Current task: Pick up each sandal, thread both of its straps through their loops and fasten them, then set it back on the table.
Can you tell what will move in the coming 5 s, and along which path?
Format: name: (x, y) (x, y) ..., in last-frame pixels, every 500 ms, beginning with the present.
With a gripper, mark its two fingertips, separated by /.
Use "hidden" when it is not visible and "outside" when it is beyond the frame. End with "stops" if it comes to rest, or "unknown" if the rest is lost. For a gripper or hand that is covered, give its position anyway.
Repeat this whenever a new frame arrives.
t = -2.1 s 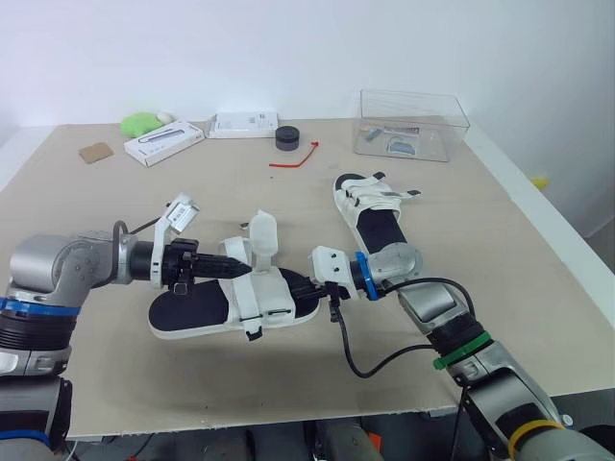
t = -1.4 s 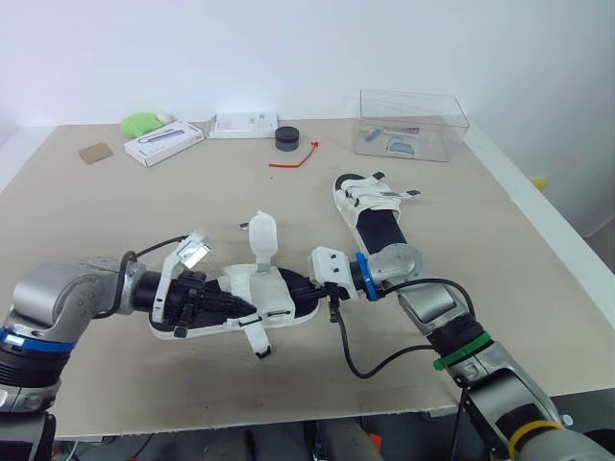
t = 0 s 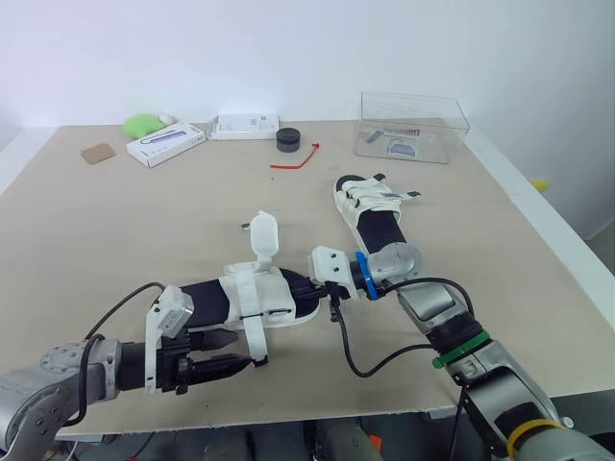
left gripper: (253, 360)/(239, 336) (256, 372)/(247, 359) (259, 384)/(255, 382) (256, 395)/(252, 391) (251, 400)/(249, 362) (246, 392)/(259, 358) (258, 386)/(273, 365) (269, 321)/(271, 314) (245, 272)/(243, 275) (237, 260)/(234, 264) (237, 262)/(232, 265)

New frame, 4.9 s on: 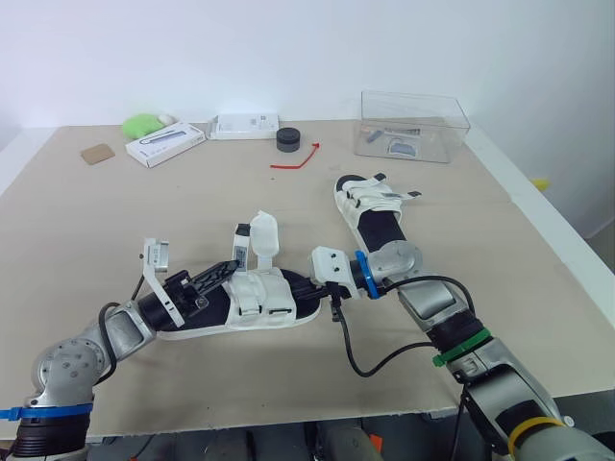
left gripper: (240, 261)/(237, 266) (222, 265)/(209, 261) (237, 260)/(231, 262) (245, 263)/(241, 267) (234, 219)/(230, 223) (262, 218)/(250, 241) (274, 196)/(259, 228) (273, 184)/(259, 220) (276, 187)/(261, 218) (276, 218)/(267, 232) (276, 248)/(272, 247)

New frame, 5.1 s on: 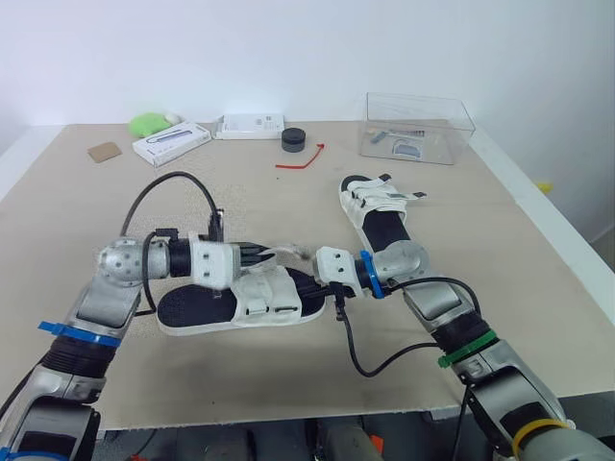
white sandal with black insole: (243, 299) (242, 301) (241, 302) (242, 301) (243, 300) (244, 300) (253, 293) (252, 292) stops
left gripper: (276, 255)/(273, 250) (276, 287)/(280, 262) (263, 333)/(262, 302) (260, 351)/(253, 327) (270, 343)/(264, 330) (280, 335)/(275, 333) (268, 321)/(264, 317) (275, 314)/(271, 313) (276, 241)/(271, 245) (285, 252)/(280, 256) (294, 264)/(289, 267)

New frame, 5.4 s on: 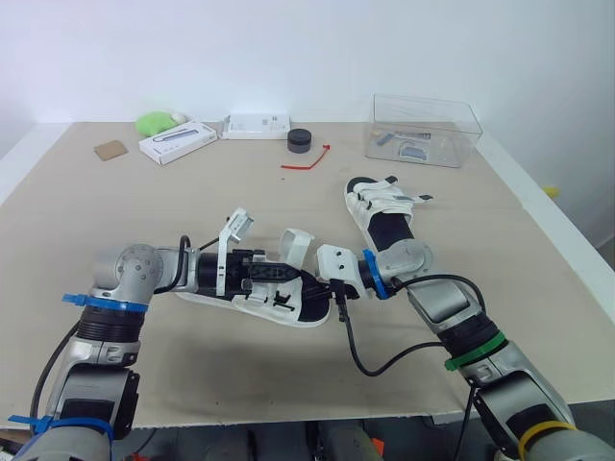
left gripper: (301, 273)/(296, 276) (299, 285)/(294, 285) (301, 279)/(296, 281) (305, 279)/(300, 281) (304, 281)/(299, 283) (301, 285)/(296, 286) (300, 291)/(295, 291) (300, 293)/(295, 293) (301, 295)/(296, 294) (296, 302)/(291, 300) (296, 298)/(291, 295)

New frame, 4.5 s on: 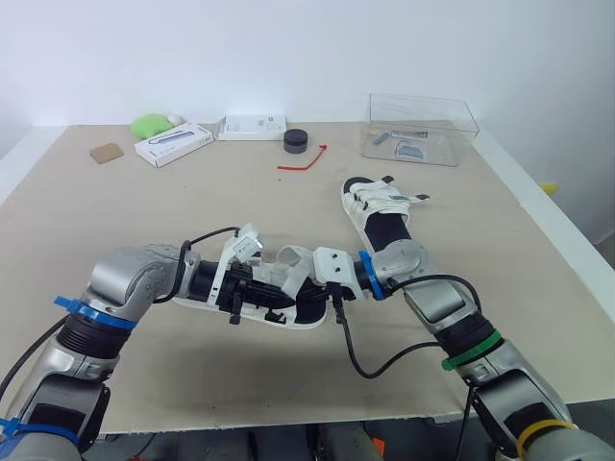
left gripper: (296, 302)/(291, 300) (296, 298)/(291, 295) (300, 298)/(295, 295) (299, 302)/(294, 299) (299, 310)/(294, 308) (309, 286)/(304, 285) (305, 282)/(301, 280) (298, 284)/(293, 282) (296, 299)/(291, 296) (271, 351)/(270, 324) (266, 385)/(260, 341)

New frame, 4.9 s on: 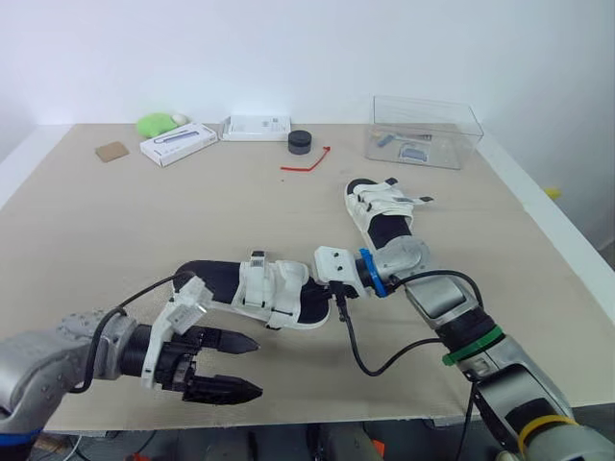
left gripper: (262, 392)/(259, 347) (280, 355)/(264, 316) (284, 353)/(271, 315) (289, 344)/(284, 333) (283, 362)/(279, 358) (269, 387)/(268, 358) (262, 393)/(264, 351) (270, 370)/(270, 341) (277, 346)/(277, 332) (282, 322)/(279, 316) (282, 296)/(277, 288)

